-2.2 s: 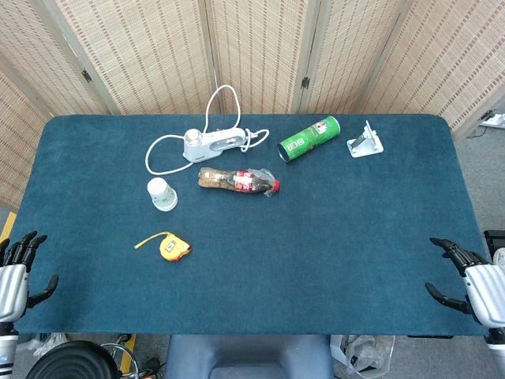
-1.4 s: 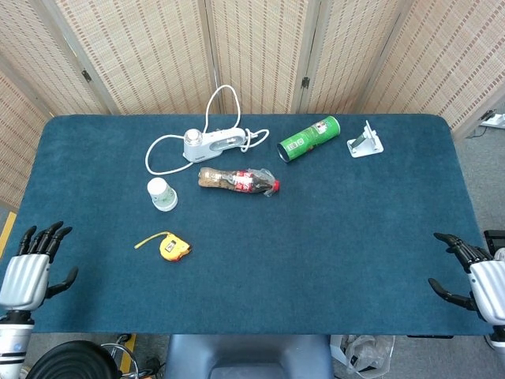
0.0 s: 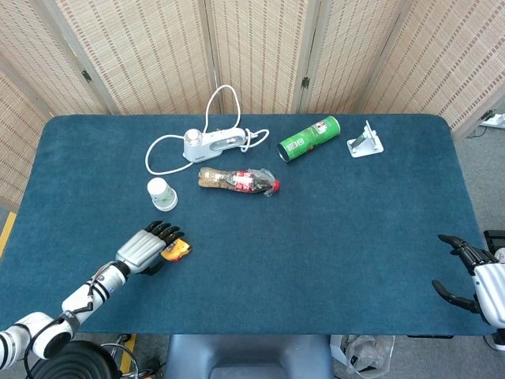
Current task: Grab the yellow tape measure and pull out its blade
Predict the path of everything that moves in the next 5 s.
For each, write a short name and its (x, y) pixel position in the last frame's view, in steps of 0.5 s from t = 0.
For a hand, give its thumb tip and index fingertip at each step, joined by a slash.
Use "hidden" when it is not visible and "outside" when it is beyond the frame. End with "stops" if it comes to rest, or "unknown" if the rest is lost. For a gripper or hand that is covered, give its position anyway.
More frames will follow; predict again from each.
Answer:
yellow tape measure: (174, 248) (174, 249) (170, 255) (171, 254) (171, 252) (172, 251) (173, 248) (178, 242) (185, 233) (196, 229) (210, 235)
left robot hand: (163, 263)/(184, 234) (163, 261)/(181, 238) (155, 266)/(174, 238) (163, 268)/(181, 234) (165, 265)/(181, 232) (164, 263)/(177, 234) (166, 261)/(177, 234) (172, 255)/(182, 228) (179, 247)/(189, 218) (189, 244)/(200, 213) (202, 250)/(214, 218)
right robot hand: (433, 281)/(451, 253) (433, 281)/(451, 253) (432, 280)/(450, 252) (434, 281)/(451, 252) (435, 281)/(453, 253) (436, 282)/(453, 253) (435, 281)/(453, 253) (413, 277)/(427, 246) (360, 263)/(356, 227) (304, 249)/(289, 215) (269, 245)/(255, 216)

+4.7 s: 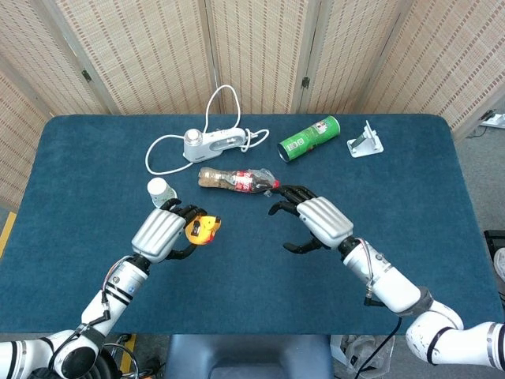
yellow tape measure: (202, 230) (215, 238) (220, 239) (221, 242) (218, 242) (217, 242) (215, 242) (204, 241) (199, 239) (185, 237) (174, 236)
left robot hand: (194, 245)/(206, 213) (207, 253)/(220, 222) (211, 254)/(225, 223) (213, 256)/(226, 224) (210, 256)/(223, 225) (209, 257)/(222, 225) (208, 257)/(220, 226) (198, 255)/(210, 224) (193, 253)/(204, 223) (178, 251)/(189, 222) (169, 249)/(179, 221)
right robot hand: (284, 245)/(269, 213) (259, 245)/(246, 218) (249, 248)/(238, 225) (246, 248)/(235, 225) (243, 250)/(236, 230) (241, 247)/(242, 238) (239, 246)/(246, 238) (245, 238)/(254, 235) (250, 238)/(257, 234) (264, 239)/(271, 235) (286, 235)/(295, 231)

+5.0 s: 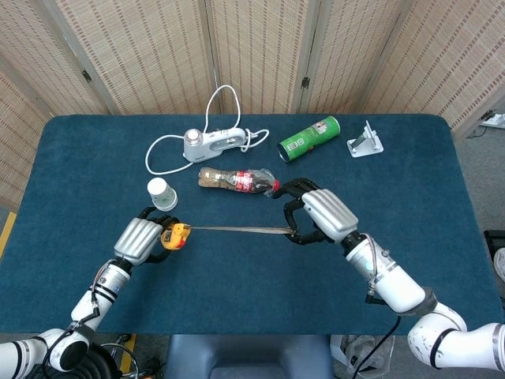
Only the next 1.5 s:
right robot hand: (286, 235)/(295, 231) (297, 233)/(307, 230) (304, 229)/(315, 228) (305, 227)/(316, 226)

